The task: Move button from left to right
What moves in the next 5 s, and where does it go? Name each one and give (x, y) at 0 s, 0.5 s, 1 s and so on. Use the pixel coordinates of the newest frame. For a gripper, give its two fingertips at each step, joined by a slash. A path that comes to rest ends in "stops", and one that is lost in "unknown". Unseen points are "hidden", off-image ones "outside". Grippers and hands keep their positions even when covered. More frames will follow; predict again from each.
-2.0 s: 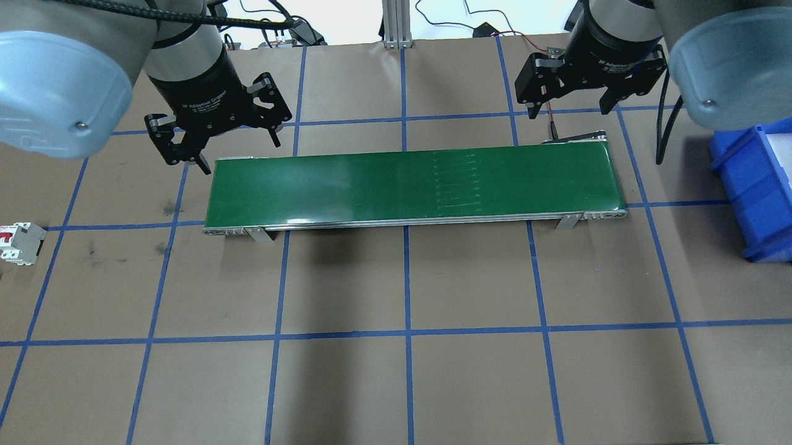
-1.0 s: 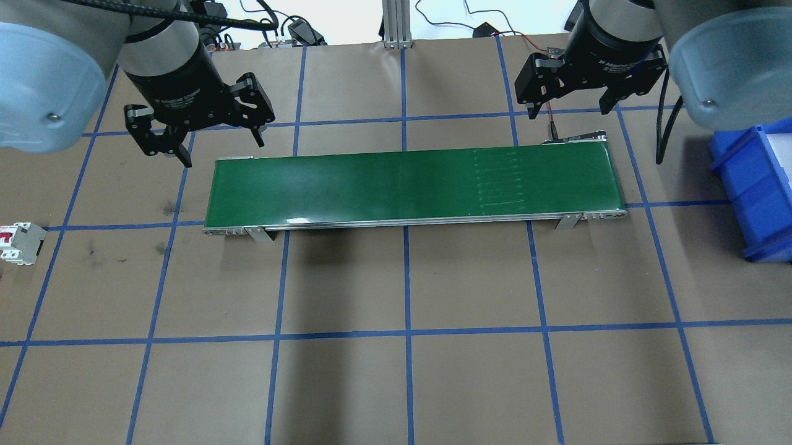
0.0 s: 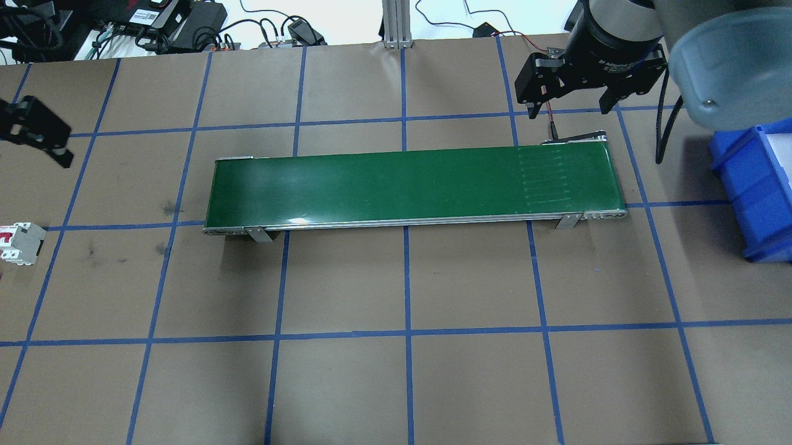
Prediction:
green push button with white body: hidden hidden hidden hidden hidden hidden hidden hidden hidden (42, 190) (99, 164)
left gripper: (0, 169)/(67, 166) outside outside outside outside outside outside outside outside (34, 191)/(59, 191) (108, 164)/(139, 165)

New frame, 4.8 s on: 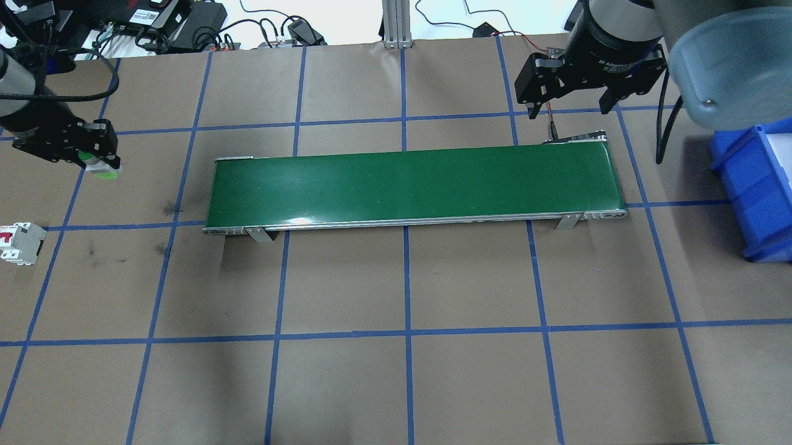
green push button with white body: (99, 164) hidden hidden (218, 175) (237, 190) (244, 188) (256, 187) (277, 185) (300, 184) (320, 183) (343, 182)
left gripper: (84, 166)/(118, 166) (142, 162)/(170, 165) (199, 158)/(220, 165) (216, 165)/(216, 187) (237, 178)/(232, 201) (244, 177)/(238, 199) (252, 170)/(236, 206) (253, 168)/(235, 207) (251, 166)/(235, 206) (237, 163)/(235, 202) (214, 167)/(239, 196)

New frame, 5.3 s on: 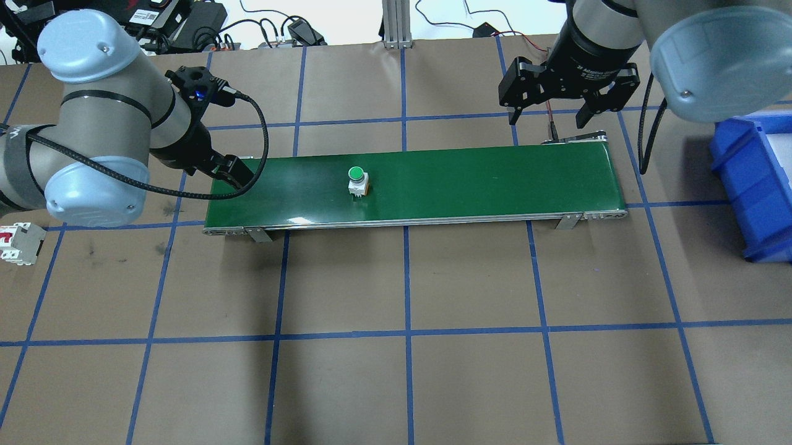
green push button with white body: (358, 182) (382, 180) (403, 179) (424, 178) (447, 177) (478, 176) (503, 174) (522, 173) (542, 162) (574, 137) hidden
left gripper: (202, 172)/(245, 190) (173, 174)/(235, 174) (148, 157)/(218, 147) (152, 152)/(225, 141) (173, 147)/(247, 136) (170, 140)/(245, 132) (167, 138)/(245, 131) stops
right gripper: (511, 125)/(579, 127) (509, 128)/(569, 131) (505, 132)/(559, 138) (490, 139)/(540, 150) (474, 147)/(521, 162) (469, 151)/(514, 170) (478, 162)/(525, 177) (497, 169)/(536, 179) (529, 162)/(555, 163) (559, 140)/(588, 136) outside

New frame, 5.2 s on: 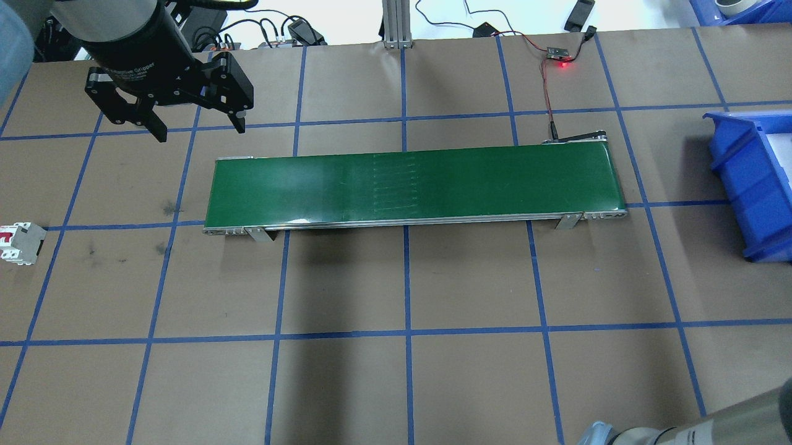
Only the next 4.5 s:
right gripper: outside outside outside outside (789, 177)/(791, 178) (788, 174)/(791, 173) outside (738, 122)/(778, 121) (595, 117)/(671, 116) (538, 120)/(613, 117)

